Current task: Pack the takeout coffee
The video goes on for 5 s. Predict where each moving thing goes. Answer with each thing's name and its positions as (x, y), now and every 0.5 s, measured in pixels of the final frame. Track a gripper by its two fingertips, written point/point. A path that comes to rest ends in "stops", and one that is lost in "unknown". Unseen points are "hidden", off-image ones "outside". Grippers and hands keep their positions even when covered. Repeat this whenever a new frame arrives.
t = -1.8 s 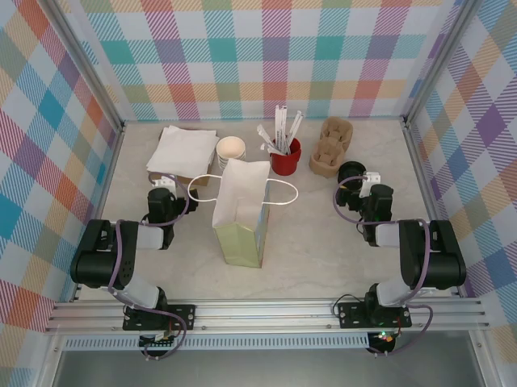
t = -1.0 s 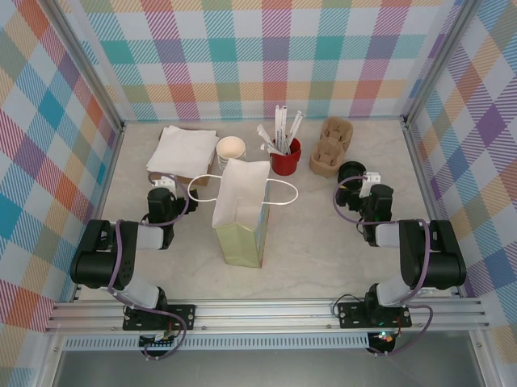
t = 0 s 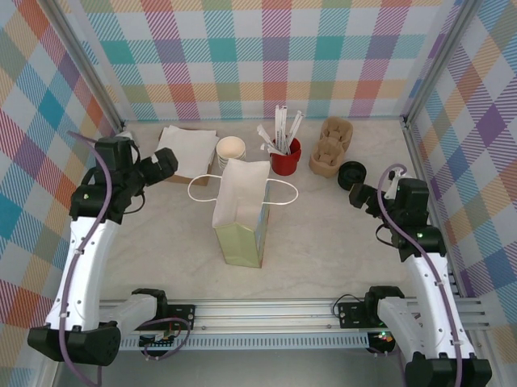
green and white paper bag: (242, 212) (242, 212) (242, 212) (241, 213) (239, 213) (204, 201) (157, 185) (124, 177) (120, 171) (117, 165) (116, 165)
robot's left gripper: (139, 171)/(170, 158) (195, 169)/(225, 169) (211, 167)/(238, 171) (223, 171)/(235, 173) (226, 174)/(226, 174) (199, 160)/(200, 160) (120, 149)/(120, 149) (83, 142)/(83, 142) (92, 133)/(93, 133) (73, 124)/(93, 117) (77, 118)/(101, 105)
robot's right gripper: (356, 189)/(384, 198) (350, 198)/(377, 210) (350, 199)/(377, 211) (351, 195)/(378, 207) stops

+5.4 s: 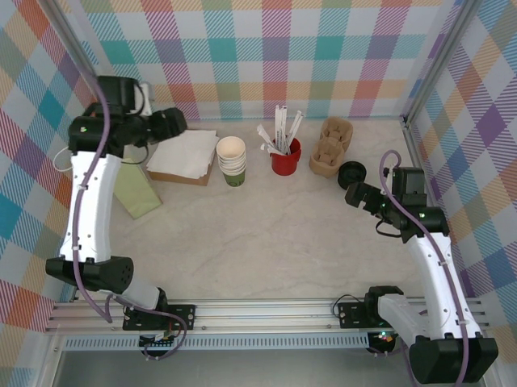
green paper cup: (232, 153) (232, 153) (232, 153) (232, 153) (232, 153) (233, 152) (235, 149) (235, 143) (238, 136) (253, 148) (263, 169)
robot's left gripper: (158, 131)/(181, 123) (199, 150)/(219, 142) (211, 157)/(229, 149) (212, 153)/(226, 147) (217, 149)/(226, 146) (220, 148)/(222, 147) (222, 147)/(222, 147) (221, 141)/(221, 141) (220, 130)/(220, 130) (238, 146)/(238, 146) (249, 166)/(249, 166)
robot's right gripper: (351, 193)/(379, 204) (349, 187)/(377, 199) (349, 181)/(377, 193) (351, 186)/(378, 198) (352, 187)/(379, 200) (352, 187)/(379, 200) (352, 187)/(379, 201) (352, 188)/(379, 201) (352, 187)/(379, 200) (351, 191)/(378, 204) (350, 198)/(377, 211)

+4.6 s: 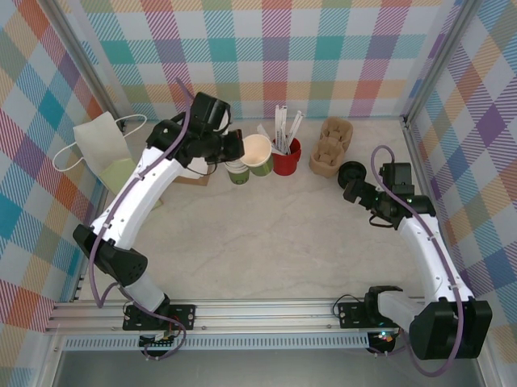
green paper cup: (257, 154) (265, 173) (272, 186) (276, 197) stops
robot's left gripper: (241, 151)/(241, 151) (251, 169)/(251, 169) (258, 183)/(258, 183) (264, 190)/(265, 190) (263, 194)/(267, 194) (254, 187)/(269, 186) (226, 175)/(252, 174) (207, 175)/(237, 174) stops
robot's right gripper: (350, 192)/(377, 205) (350, 199)/(377, 212) (349, 201)/(376, 214) (349, 202)/(376, 214) (349, 202)/(376, 214) (350, 200)/(378, 210) (351, 188)/(380, 196) (358, 175)/(378, 181) (359, 172)/(370, 175) (360, 175)/(367, 177) (360, 177)/(365, 178)

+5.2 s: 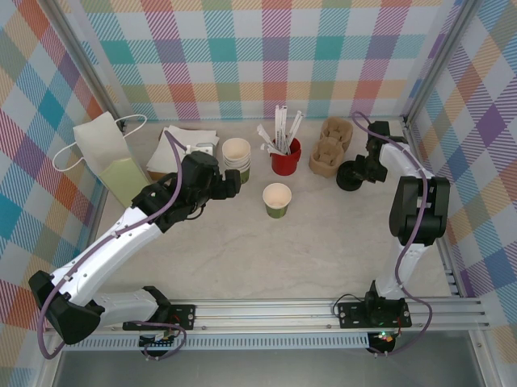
black cup lid: (350, 173) (344, 177) (338, 181) (327, 188) (316, 194) (310, 193) (304, 192) (287, 191) (275, 192) (281, 198) (283, 199)
robot's left gripper: (203, 176)/(234, 176) (209, 177)/(239, 177) (246, 178)/(272, 177) (283, 187)/(304, 185) (298, 191)/(317, 189) (302, 190)/(312, 189) (301, 191)/(306, 191) (277, 186)/(282, 187) (271, 188)/(276, 191) (279, 190)/(284, 194) (279, 189)/(284, 193)
robot's right gripper: (361, 177)/(365, 178) (363, 175)/(367, 176) (352, 179)/(355, 180) (330, 195)/(333, 196) (322, 197)/(325, 198) (317, 194)/(320, 195) (313, 191)/(318, 192) (313, 185)/(325, 191) (307, 172)/(316, 188) (294, 171)/(301, 188) (286, 176)/(291, 189)

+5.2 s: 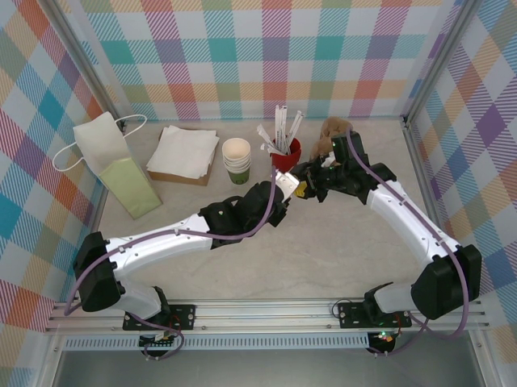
black cup lid: (284, 199) (288, 204) (292, 200) (289, 196) (281, 192) (275, 189) (275, 187) (274, 186) (272, 187) (271, 188) (269, 189)
robot's left gripper: (279, 189)/(284, 193) (275, 187)/(292, 200) (236, 174)/(265, 178) (242, 191)/(261, 173) (261, 194)/(272, 170) (271, 191)/(278, 170) (272, 189)/(277, 170) (272, 190)/(278, 169) (272, 190)/(277, 169) (271, 192)/(279, 172) (262, 194)/(274, 178)
robot's right gripper: (286, 179)/(289, 187) (287, 187)/(288, 190) (293, 188)/(294, 190) (288, 183)/(289, 185) (279, 181)/(280, 182) (275, 180)/(276, 180) (275, 178)/(276, 179) (274, 178)/(275, 179) (274, 178)/(274, 179) (274, 182)/(277, 184) (284, 191)/(290, 194)

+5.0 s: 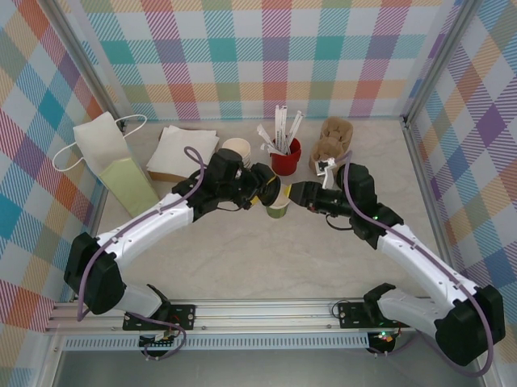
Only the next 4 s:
robot's left gripper: (261, 194)/(273, 178) (259, 196)/(276, 186) (261, 192)/(280, 186) (265, 190)/(284, 186) (265, 190)/(285, 187) (265, 191)/(287, 187) (264, 190)/(289, 186) (262, 184)/(289, 178) (243, 184)/(271, 177)
robot's right gripper: (285, 191)/(290, 194) (315, 202)/(326, 205) (328, 211)/(341, 213) (330, 213)/(343, 215) (330, 215)/(343, 217) (329, 214)/(342, 216) (328, 215)/(340, 217) (319, 216)/(338, 218) (309, 211)/(337, 214)

